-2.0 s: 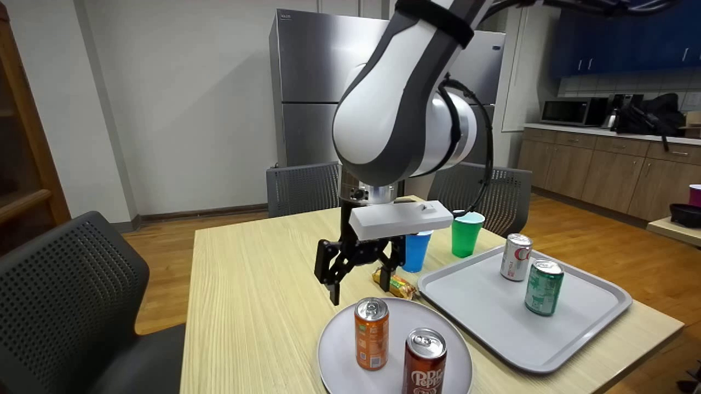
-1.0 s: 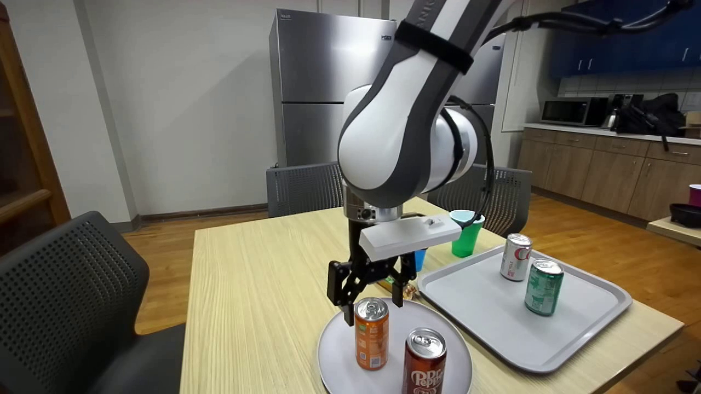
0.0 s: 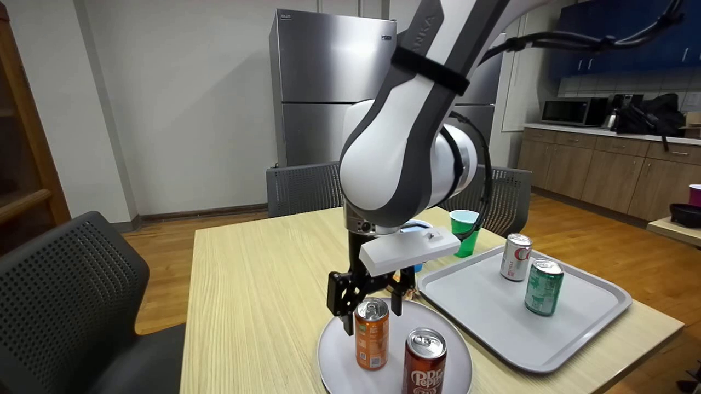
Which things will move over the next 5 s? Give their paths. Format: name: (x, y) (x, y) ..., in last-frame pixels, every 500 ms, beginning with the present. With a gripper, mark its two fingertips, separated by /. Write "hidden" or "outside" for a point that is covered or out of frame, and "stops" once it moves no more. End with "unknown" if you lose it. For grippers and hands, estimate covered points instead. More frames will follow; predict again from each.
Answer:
orange soda can: (371, 334) (372, 334) (370, 328) (376, 306) (398, 284) (428, 273) (458, 266) (477, 258) (474, 256) (465, 262) (460, 268)
gripper: (393, 312)/(351, 332) (385, 318)/(357, 331) (383, 316)/(355, 329) (385, 290)/(357, 300) (413, 272)/(385, 278) (442, 264)/(415, 268) (473, 258)/(445, 260) (494, 251)/(465, 251) (490, 251)/(463, 249) (479, 257)/(453, 255) (474, 264)/(449, 262)

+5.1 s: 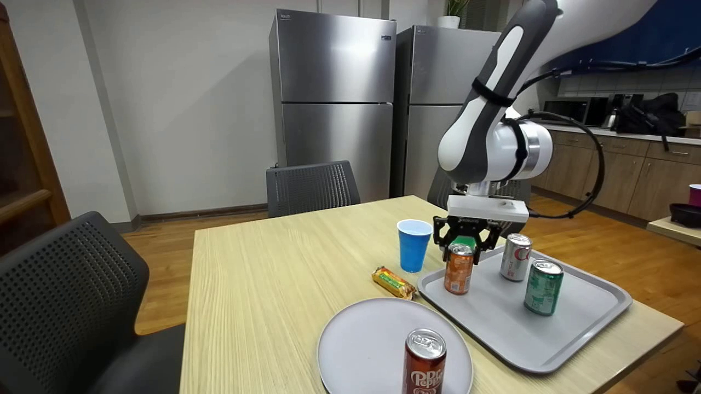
gripper: (474, 262)/(446, 261) (472, 243)/(435, 240) (474, 220)/(436, 217) (474, 221)/(434, 222) (471, 228)/(427, 230) (467, 239)/(420, 243) (465, 244)/(416, 249) (463, 249)/(414, 255) (465, 271)/(411, 281) (464, 305)/(402, 312) (460, 324)/(397, 327)

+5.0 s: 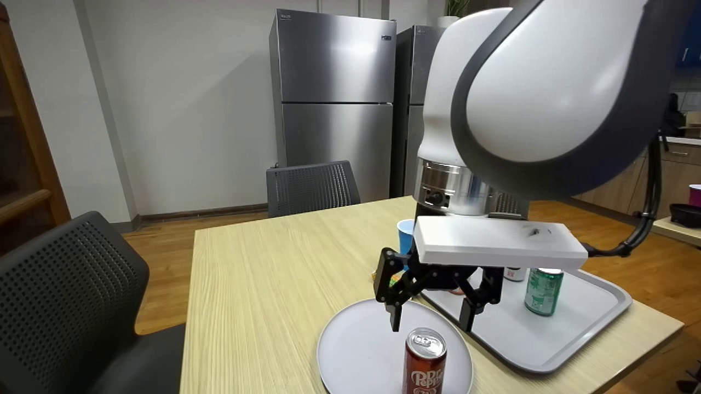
dark red Dr Pepper can: (424, 369) (424, 369) (424, 369) (424, 369) (423, 369) (422, 370) (422, 370) (423, 338) (435, 293) (465, 282) (496, 271)
gripper: (460, 324)/(397, 327) (455, 331)/(395, 333) (455, 342)/(395, 342) (451, 343)/(394, 342) (450, 345)/(393, 346) (439, 349)/(401, 350) (439, 349)/(401, 350) (438, 318)/(402, 317) (453, 277)/(418, 272) (480, 263)/(448, 257) (515, 258)/(483, 251)

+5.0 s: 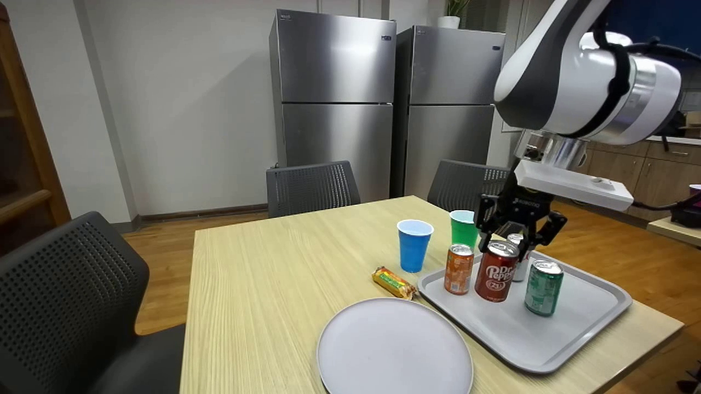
dark red Dr Pepper can: (496, 271) (514, 279) (514, 290) (513, 299) stops
gripper: (515, 258)/(483, 251) (533, 265)/(502, 259) (531, 276)/(501, 271) (529, 283)/(501, 279) (526, 286)/(498, 283) (529, 273)/(489, 270) (524, 243)/(489, 245) (520, 225)/(488, 229) (525, 223)/(490, 229) (532, 221)/(491, 230) (532, 218)/(488, 227)

